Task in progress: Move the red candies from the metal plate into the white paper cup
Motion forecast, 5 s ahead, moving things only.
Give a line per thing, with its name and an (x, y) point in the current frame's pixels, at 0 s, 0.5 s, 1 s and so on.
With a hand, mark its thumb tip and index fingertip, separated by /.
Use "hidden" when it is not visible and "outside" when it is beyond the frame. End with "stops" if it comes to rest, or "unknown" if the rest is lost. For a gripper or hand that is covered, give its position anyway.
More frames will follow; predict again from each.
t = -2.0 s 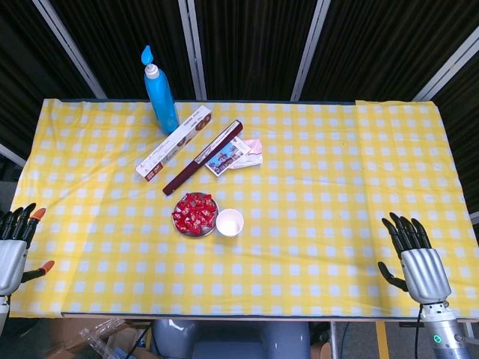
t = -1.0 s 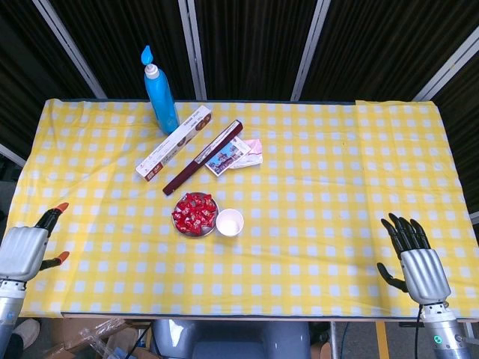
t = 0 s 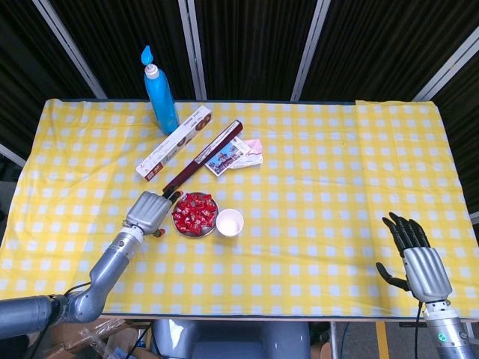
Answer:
red wrapped candy: (196, 228) (197, 229) (197, 230) (198, 235) (198, 241) stops
red wrapped candy: (197, 202) (197, 204) (197, 209) (195, 214) (195, 218) (195, 217) (195, 212) (210, 212) (230, 218) (228, 226) (228, 226)
left robot hand: (164, 231)/(181, 193) (178, 233)/(197, 197) (185, 235)/(202, 204) (185, 233)/(198, 210) (189, 227)/(196, 213) (190, 225)/(198, 212) (190, 220)/(200, 206) (206, 219)/(215, 205) (224, 224)/(234, 209) (215, 225)/(232, 195) (172, 235)/(190, 200)

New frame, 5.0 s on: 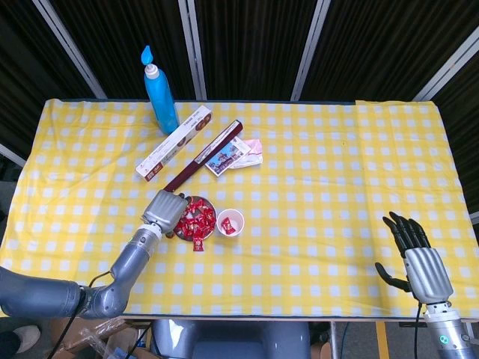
red wrapped candy: hidden hidden (177, 206) (176, 207) (169, 207) (164, 208) stops
red wrapped candy: (210, 216) (209, 217) (205, 222) (202, 223) (198, 223) (195, 222) (193, 216) (206, 213) (227, 220) (235, 224) (235, 224)
left robot hand: (172, 235)/(190, 200) (180, 236)/(203, 206) (187, 239)/(206, 216) (188, 237)/(205, 217) (186, 233)/(201, 215) (188, 228)/(200, 215) (189, 220)/(200, 206) (201, 216)/(211, 203) (222, 221)/(232, 209) (232, 224)/(242, 212) (232, 225)/(243, 211)

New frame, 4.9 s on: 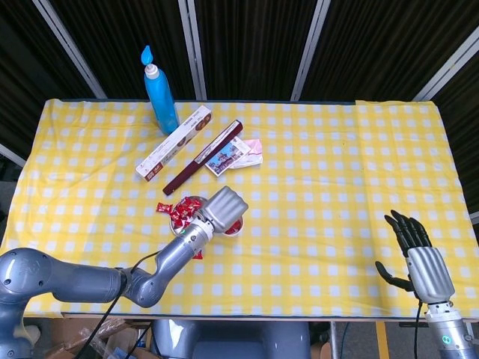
left robot hand: (232, 224)/(242, 212) (232, 225)/(247, 207) (232, 226)/(254, 201) (231, 225)/(254, 196) (227, 224)/(251, 195) (190, 224)/(212, 194) (178, 232)/(199, 200) (180, 237)/(199, 209) (182, 238)/(200, 211) (182, 239)/(201, 215) (187, 236)/(198, 220)

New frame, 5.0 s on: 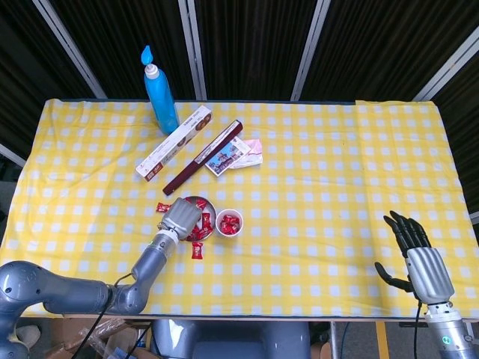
left robot hand: (187, 236)/(198, 220) (189, 232)/(198, 219) (192, 223)/(201, 208) (206, 218)/(217, 199) (218, 225)/(235, 201) (214, 224)/(233, 194) (182, 217)/(198, 185) (159, 219)/(171, 191) (163, 221)/(172, 198) (165, 218)/(173, 201) (159, 208)/(169, 187)

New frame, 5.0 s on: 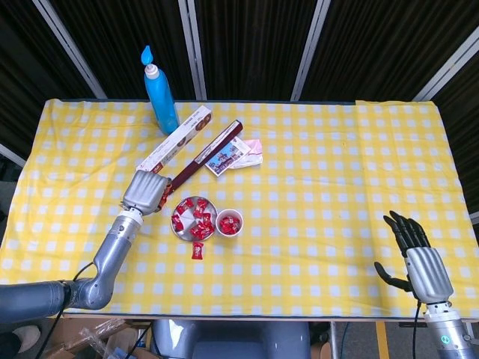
red wrapped candy: (197, 251) (197, 251) (197, 251) (197, 251) (197, 251) (197, 251) (197, 251) (197, 251) (199, 253) (212, 236) (229, 226)
red wrapped candy: (162, 199) (212, 205) (228, 213) (231, 218) (231, 218) (231, 218) (231, 218) (231, 218) (231, 218) (231, 218) hidden
left robot hand: (159, 208)/(169, 187) (208, 214)/(218, 195) (223, 221)/(236, 199) (222, 227)/(239, 199) (206, 238)/(230, 217) (197, 250)/(219, 235) (197, 256)/(216, 245) (198, 257)/(215, 246) (200, 258)/(214, 249) (211, 240)/(225, 230) (227, 230)/(241, 219)

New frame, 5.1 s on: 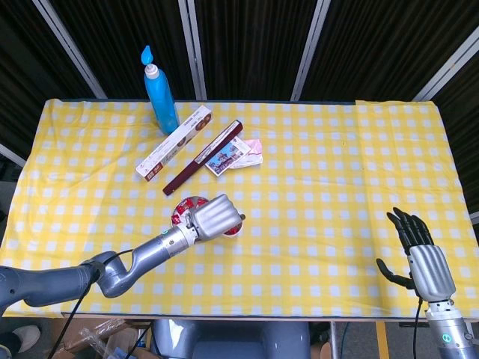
left robot hand: (231, 228)/(244, 217) (231, 228)/(251, 210) (196, 212)/(221, 182) (174, 227)/(194, 200) (170, 234)/(187, 211) (174, 232)/(190, 209) (178, 230)/(195, 206) (182, 229)/(197, 209) (184, 225)/(196, 209) (187, 218)/(201, 197) (219, 223)/(234, 203)

